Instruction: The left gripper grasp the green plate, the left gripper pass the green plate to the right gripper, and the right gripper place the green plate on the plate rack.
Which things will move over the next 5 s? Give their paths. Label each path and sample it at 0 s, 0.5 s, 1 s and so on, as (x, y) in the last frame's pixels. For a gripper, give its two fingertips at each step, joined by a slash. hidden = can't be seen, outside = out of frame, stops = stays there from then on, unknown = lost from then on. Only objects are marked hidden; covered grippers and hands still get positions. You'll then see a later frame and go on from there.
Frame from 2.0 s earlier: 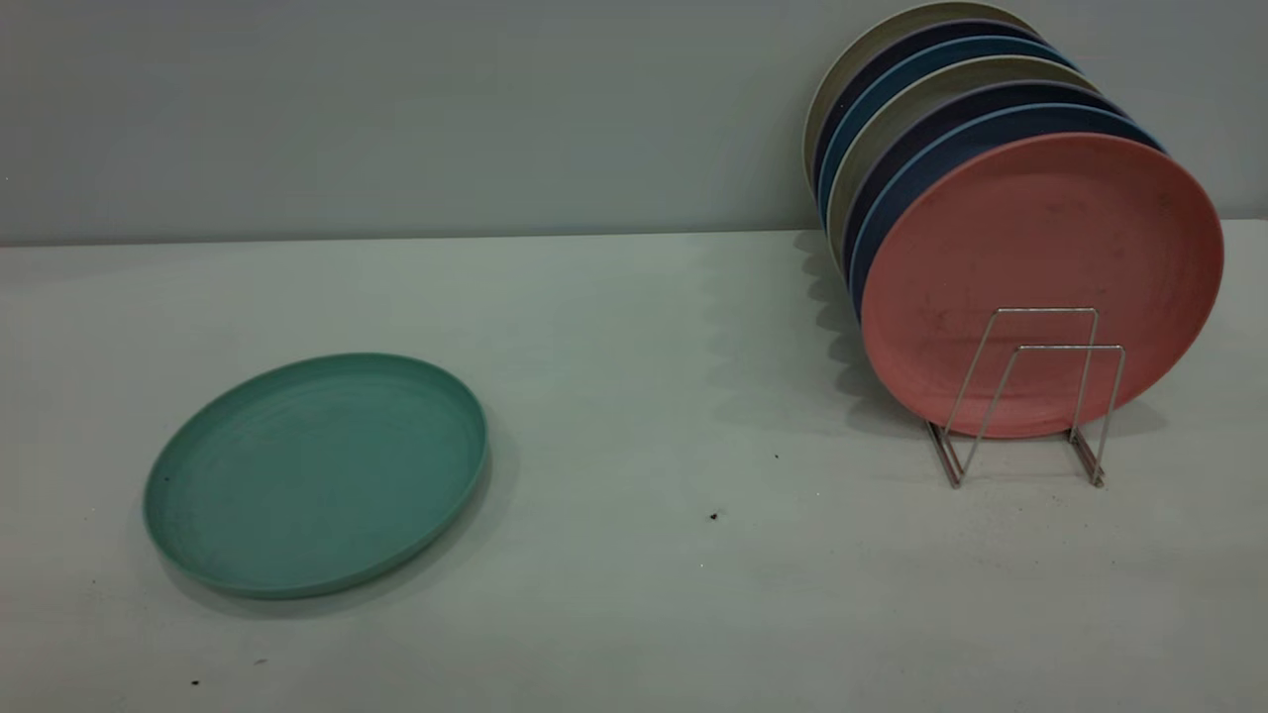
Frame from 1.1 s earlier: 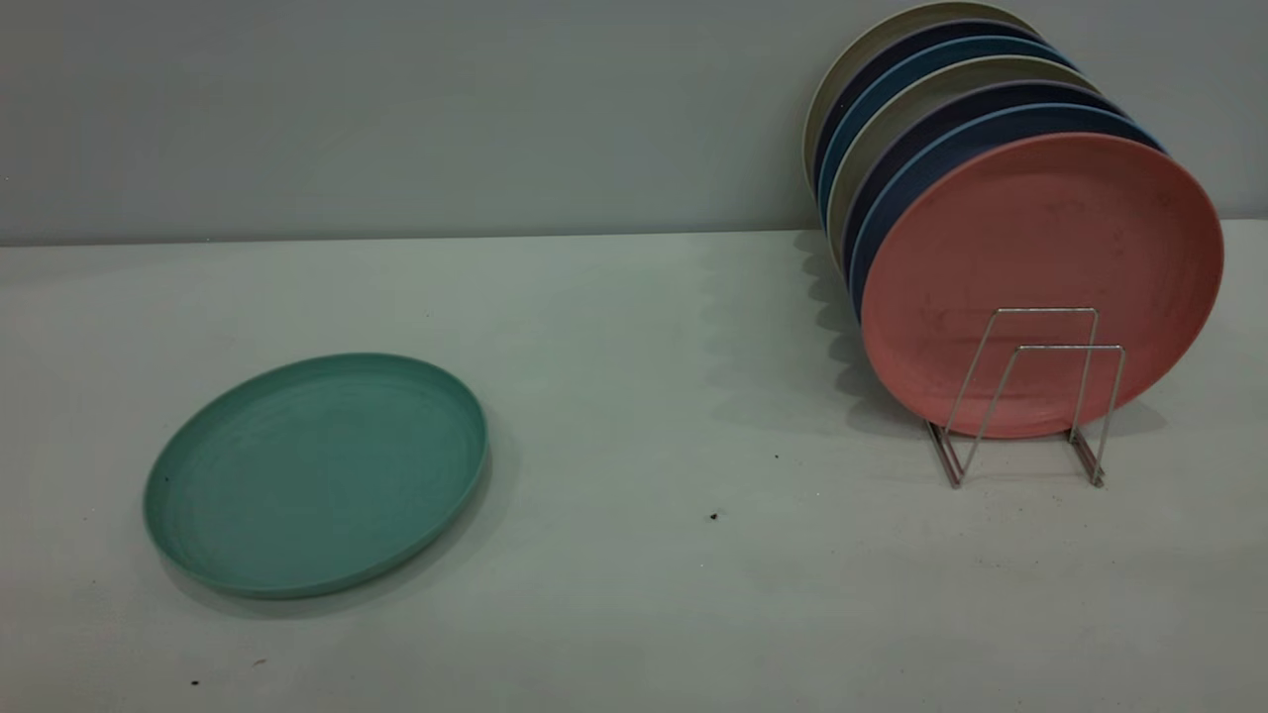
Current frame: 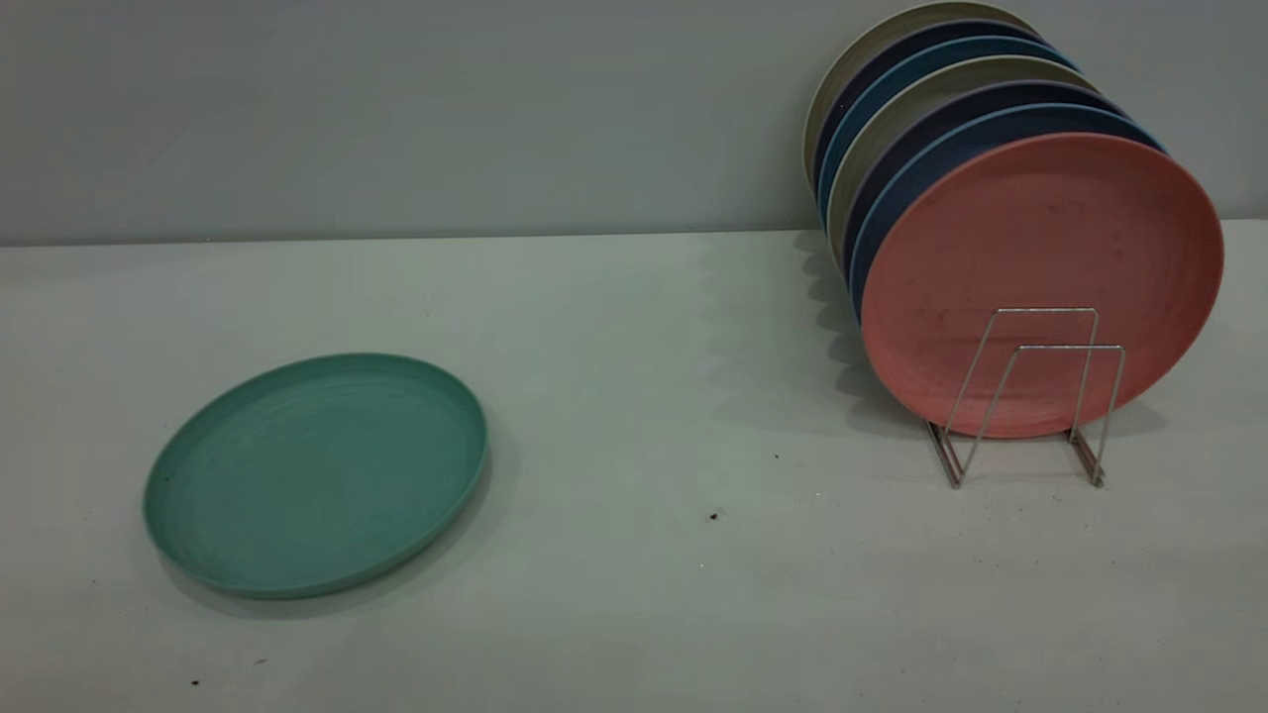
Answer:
green plate: (317, 475) (317, 475) (317, 475) (317, 475) (317, 475) (317, 475) (324, 473) (337, 469) (350, 464) (380, 443) (417, 416)
left gripper: outside outside outside (38, 313)/(32, 329) (87, 356)/(64, 383) (106, 393)/(33, 455) (138, 452)/(74, 508) (185, 487)/(142, 530) (232, 522)/(210, 553) (261, 495)/(245, 518) (284, 448)/(269, 464)

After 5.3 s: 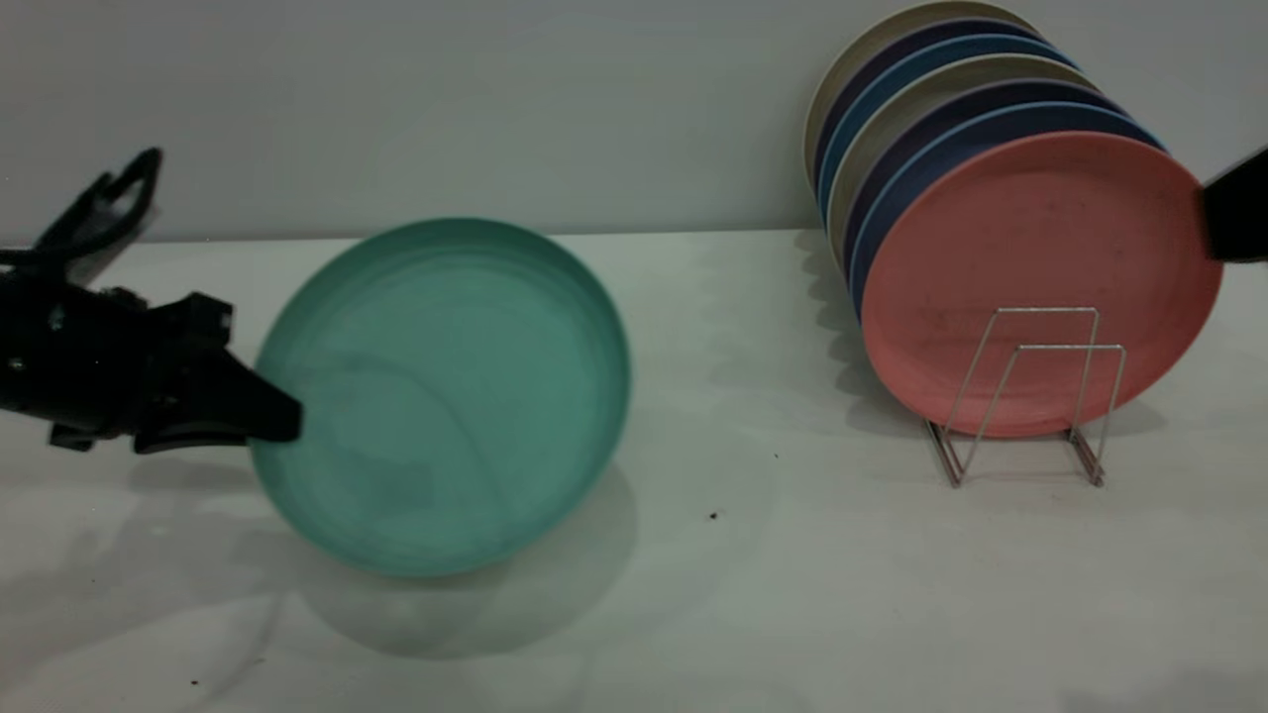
green plate: (440, 398) (562, 392) (684, 387) (759, 373) (801, 354) (818, 353) (845, 343) (905, 330) (984, 376) (1085, 305) (1106, 187)
left gripper: (299, 418)/(285, 430) (405, 410)/(391, 422) (510, 403)/(497, 413) (570, 389)/(556, 399) (599, 370)/(583, 381) (631, 331)/(593, 372) (567, 338)/(512, 403) (364, 429)/(311, 476) (236, 459)/(158, 490) (187, 444)/(102, 469) (187, 440)/(102, 464)
right gripper: (1203, 218)/(1220, 244) (1091, 263)/(1118, 289) (980, 309)/(1016, 334) (945, 332)/(979, 352) (961, 339)/(986, 351) (968, 346)/(990, 354) (993, 337)/(1014, 345) (1046, 315)/(1063, 321) (1093, 287)/(1105, 293) (1171, 174)/(1175, 182) (1195, 53)/(1195, 63)

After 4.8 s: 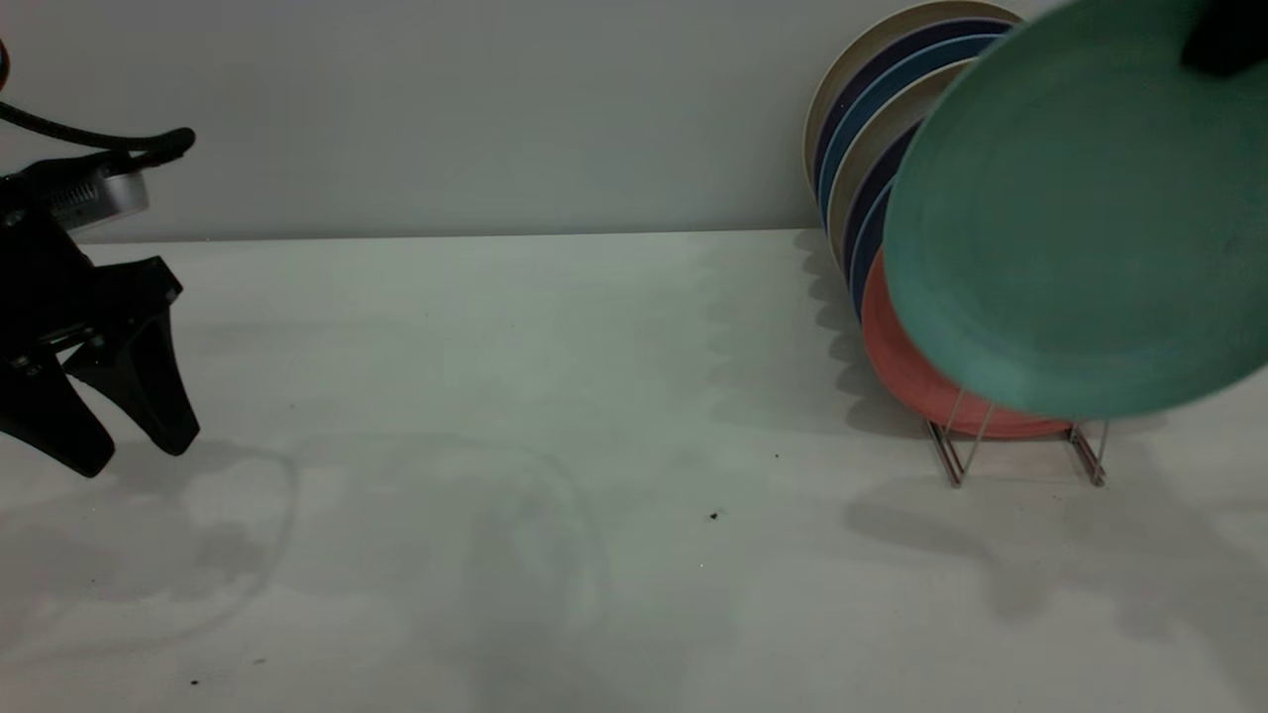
green plate: (1104, 198) (1110, 170) (1114, 144) (1107, 141) (1097, 185) (1083, 235) (1071, 295) (1068, 319) stops
left gripper: (186, 442)/(101, 465) (187, 438)/(102, 462) (188, 435)/(103, 459) (188, 434)/(103, 457) (188, 433)/(103, 455) (189, 430)/(104, 452) (190, 426)/(105, 449) (154, 440)/(68, 451) (91, 467)/(4, 458) outside outside
right gripper: (1201, 65)/(1201, 75) (1187, 34)/(1187, 44) (1177, 7)/(1177, 15) (1170, 14)/(1170, 19) (1147, 65)/(1149, 75) (1132, 116)/(1136, 123) (1131, 160)/(1141, 162) (1141, 123)/(1179, 115) (1147, 36)/(1205, 26) outside outside

